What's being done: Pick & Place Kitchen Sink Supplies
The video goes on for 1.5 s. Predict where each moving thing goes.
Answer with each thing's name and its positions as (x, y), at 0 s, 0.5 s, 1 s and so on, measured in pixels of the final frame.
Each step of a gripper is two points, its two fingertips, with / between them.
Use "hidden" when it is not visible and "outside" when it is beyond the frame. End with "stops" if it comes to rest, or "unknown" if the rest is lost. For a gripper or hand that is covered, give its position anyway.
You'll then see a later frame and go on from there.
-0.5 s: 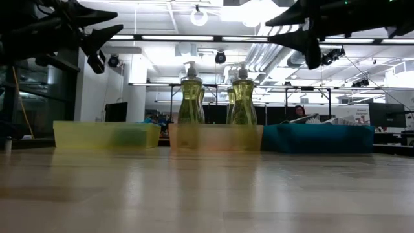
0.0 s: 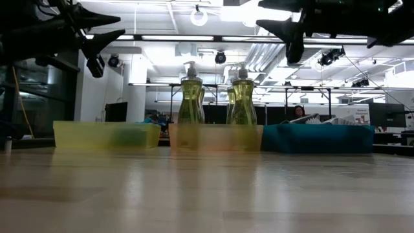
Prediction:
robot's left gripper: (125, 34)/(122, 24) (126, 55)/(124, 45) (120, 83)/(119, 74) (98, 84)/(95, 74)
robot's right gripper: (256, 6)/(254, 22) (274, 24)/(271, 38) (280, 56)/(280, 67) (280, 59)/(280, 68)

